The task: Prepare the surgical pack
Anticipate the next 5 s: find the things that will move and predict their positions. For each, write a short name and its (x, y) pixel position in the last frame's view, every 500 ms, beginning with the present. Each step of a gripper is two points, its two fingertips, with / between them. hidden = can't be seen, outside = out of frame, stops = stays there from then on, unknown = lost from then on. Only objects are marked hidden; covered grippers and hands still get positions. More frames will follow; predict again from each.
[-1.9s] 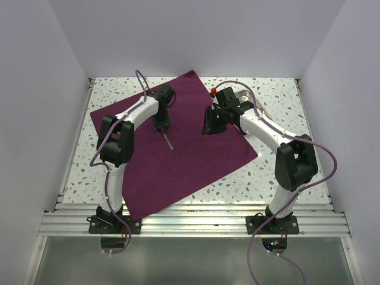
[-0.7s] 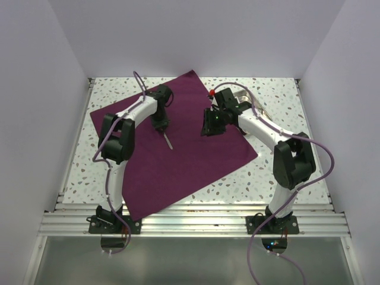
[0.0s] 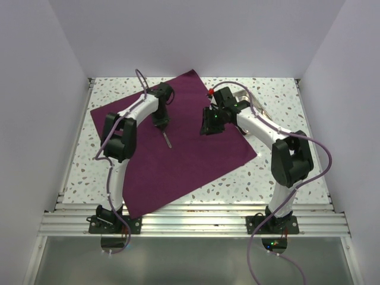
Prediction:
steel scalpel handle: (167, 139) (165, 138) (164, 139) (165, 139) (165, 139) (168, 139) (194, 122) (235, 98) (240, 111) stops
robot's left gripper: (162, 129)/(163, 129) (162, 129)/(162, 129) (163, 129)/(163, 129) (164, 129)/(164, 129) (164, 129)/(164, 129) (162, 130)/(165, 129) (147, 128)/(162, 124) (147, 130)/(163, 127) (145, 129)/(163, 126) (143, 131)/(161, 129) (159, 136)/(177, 138)
robot's right gripper: (201, 133)/(206, 133) (200, 132)/(205, 132) (191, 130)/(197, 131) (171, 140)/(177, 142) (164, 146)/(169, 147) (165, 147)/(165, 147) (188, 137)/(188, 137) (239, 107)/(239, 107) (240, 123)/(247, 122) (253, 125)/(263, 128) (253, 130)/(263, 136)

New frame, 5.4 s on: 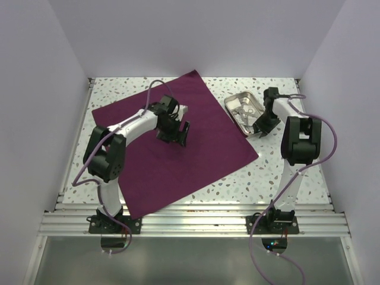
steel scalpel handle: (240, 109) (240, 112) (243, 95) (233, 97) (191, 125) (176, 132) (175, 134) (172, 135) stops
steel instrument tray: (248, 114) (246, 116) (252, 101) (240, 102) (201, 126) (186, 132) (184, 135) (180, 136) stops
purple cloth: (170, 142) (170, 142) (182, 145) (186, 147) stops
robot's left gripper: (170, 142)/(185, 146) (182, 151)/(195, 155) (195, 156)/(208, 155) (195, 148)/(211, 147) (128, 124)/(145, 115) (122, 124)/(141, 116) (112, 131)/(132, 125) (108, 133)/(127, 125) stops
robot's right gripper: (257, 134)/(261, 137) (262, 135)/(263, 135) (269, 123)/(269, 124) (263, 121)/(264, 121) (223, 135)/(224, 135) (210, 138)/(210, 138) (207, 141)/(208, 142) (203, 144)/(204, 144) (204, 144)/(204, 144) (204, 145)/(205, 145) (201, 145)/(211, 146)

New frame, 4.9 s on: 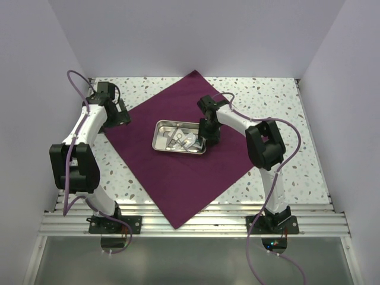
purple cloth: (187, 147) (187, 147) (187, 147) (187, 147) (187, 147) (187, 147) (187, 147) (187, 147) (187, 147) (187, 147) (187, 137)
robot's left gripper: (106, 132)/(126, 124) (107, 131)/(126, 124) (110, 132)/(129, 125) (112, 132)/(131, 125) (112, 132)/(131, 124) (110, 134)/(129, 127) (105, 144)/(124, 136) (110, 160)/(129, 149) (109, 161)/(127, 150) (105, 159)/(124, 148) (92, 130)/(111, 117)
robot's right gripper: (201, 145)/(210, 146) (209, 135)/(225, 135) (204, 144)/(214, 144) (206, 143)/(210, 143) (208, 143)/(212, 143) (207, 137)/(227, 136) (190, 197)/(198, 188) (175, 239)/(180, 225) (171, 231)/(174, 224) (178, 218)/(178, 218) (179, 137)/(179, 137)

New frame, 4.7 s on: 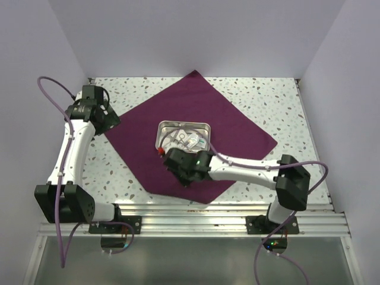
purple cloth: (187, 141) (187, 133) (188, 127) (188, 125) (188, 126) (188, 127) (188, 128) (188, 129) (188, 127) stops
robot's left gripper: (95, 138)/(114, 125) (96, 134)/(115, 122) (97, 135)/(115, 124) (97, 135)/(116, 125) (98, 136)/(116, 126) (99, 136)/(117, 126) (99, 137)/(117, 126) (99, 138)/(118, 128) (100, 139)/(118, 129) (101, 140)/(119, 131) (102, 136)/(120, 126)
robot's right gripper: (183, 179)/(183, 179) (185, 103)/(185, 103) (183, 99)/(183, 99) (187, 101)/(187, 101) (187, 119)/(187, 119) (186, 122)/(186, 122) (184, 124)/(184, 124) (179, 115)/(179, 115) (184, 98)/(184, 98) (186, 104)/(186, 104) (188, 106)/(188, 106)

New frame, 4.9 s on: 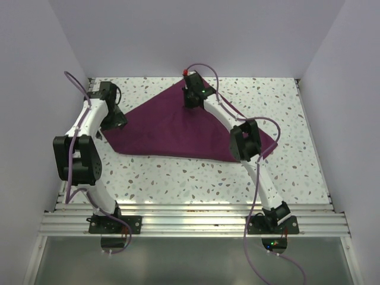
robot's left gripper: (102, 138)/(120, 129) (101, 133)/(118, 123) (89, 135)/(105, 124) (98, 134)/(109, 126) (100, 137)/(110, 130) (104, 130)/(104, 130) (104, 131)/(104, 131) (104, 128)/(104, 128) (104, 123)/(104, 123) (105, 118)/(105, 118) (111, 114)/(111, 114)
robot's right gripper: (188, 105)/(188, 105) (187, 109)/(189, 108) (186, 106)/(186, 106) (184, 113)/(184, 113) (184, 117)/(184, 117) (184, 117)/(184, 117) (181, 105)/(181, 105) (145, 122)/(145, 122) (142, 141)/(142, 141) (143, 154)/(143, 154) (143, 153)/(143, 153)

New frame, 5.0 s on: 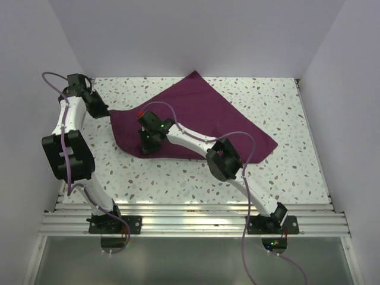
purple cloth: (190, 125) (192, 125) (193, 125) (197, 124) (205, 124) (205, 125) (205, 125) (205, 125) (205, 125) (202, 123) (196, 120)
robot's left gripper: (111, 114)/(111, 114) (113, 113)/(113, 113) (123, 110)/(123, 110) (150, 107)/(150, 107) (205, 113)/(205, 113) (213, 126)/(213, 126) (198, 129)/(210, 125) (177, 125)/(188, 124) (159, 131)/(170, 132) (145, 129)/(157, 127) (142, 144)/(152, 140)
robot's right gripper: (143, 153)/(143, 153) (203, 107)/(203, 107) (224, 149)/(224, 149) (223, 150)/(223, 150) (221, 149)/(221, 149) (216, 149)/(216, 149) (228, 138)/(237, 139) (261, 135)/(277, 141) (265, 142)/(277, 147) (267, 140)/(268, 140) (212, 100)/(213, 100)

